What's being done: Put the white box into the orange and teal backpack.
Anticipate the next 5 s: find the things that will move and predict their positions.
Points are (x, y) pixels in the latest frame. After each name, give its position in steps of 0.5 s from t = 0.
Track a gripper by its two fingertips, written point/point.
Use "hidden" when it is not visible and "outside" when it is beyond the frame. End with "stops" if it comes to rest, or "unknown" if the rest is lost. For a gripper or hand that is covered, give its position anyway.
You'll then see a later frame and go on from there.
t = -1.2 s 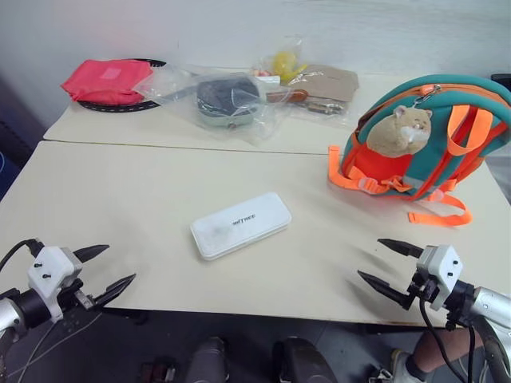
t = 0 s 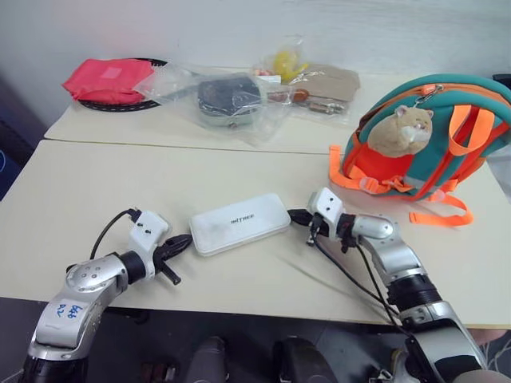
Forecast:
white box: (240, 224) (246, 237) (247, 240) (240, 238) (233, 229) (227, 217) (213, 211) (159, 199) (124, 190) (177, 193) (205, 193)
orange and teal backpack: (426, 139) (426, 139) (426, 139) (426, 139) (426, 139) (426, 139) (413, 144) (350, 169) (303, 182) (311, 190) (316, 194)
plush hamster keychain: (400, 131) (400, 131) (400, 131) (400, 131) (400, 131) (400, 131) (385, 138) (309, 171) (269, 190) (277, 211) (280, 219)
left gripper: (192, 239)/(191, 236) (195, 235)/(194, 232) (194, 221)/(189, 227) (217, 226)/(210, 236) (216, 223)/(210, 232) (207, 216)/(202, 225) (192, 213)/(189, 222) (142, 204)/(142, 213) (108, 199)/(109, 208) (158, 202)/(157, 208) (184, 203)/(182, 205)
right gripper: (287, 214)/(287, 211) (297, 243)/(297, 240) (318, 243)/(319, 240) (297, 242)/(298, 239) (329, 218)/(331, 215) (376, 188)/(379, 186) (381, 176)/(386, 174) (332, 208)/(337, 204) (300, 221)/(306, 216) (298, 231)/(304, 225) (297, 234)/(303, 229)

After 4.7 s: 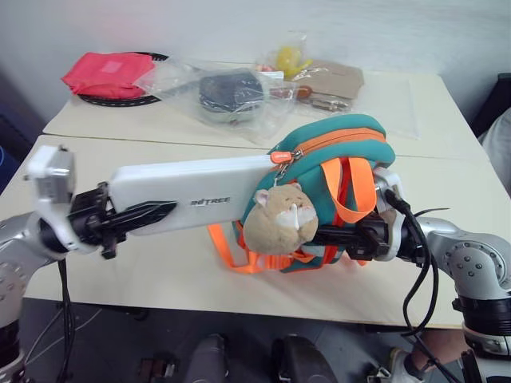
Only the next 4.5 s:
white box: (199, 194) (210, 193) (221, 192) (242, 197) hidden hidden hidden hidden hidden hidden
plush hamster keychain: (280, 219) (280, 219) (280, 219) (271, 216) (260, 199) (255, 189) (257, 186) (259, 183) (231, 193) (224, 211)
left gripper: (178, 203)/(176, 207) (188, 203)/(186, 203) (199, 203)/(196, 199) (212, 210)/(212, 199) (273, 197)/(272, 186) (288, 193)/(285, 176) (272, 192)/(267, 170) (257, 192)/(250, 165) (226, 199)/(222, 181) (218, 219)/(216, 203)
right gripper: (297, 235)/(303, 229) (297, 234)/(303, 229) (297, 234)/(303, 229) (294, 233)/(299, 228) (289, 231)/(295, 226) (286, 228)/(292, 224) (286, 226)/(293, 222) (287, 225)/(293, 221) (287, 228)/(294, 224) (289, 231)/(295, 227)

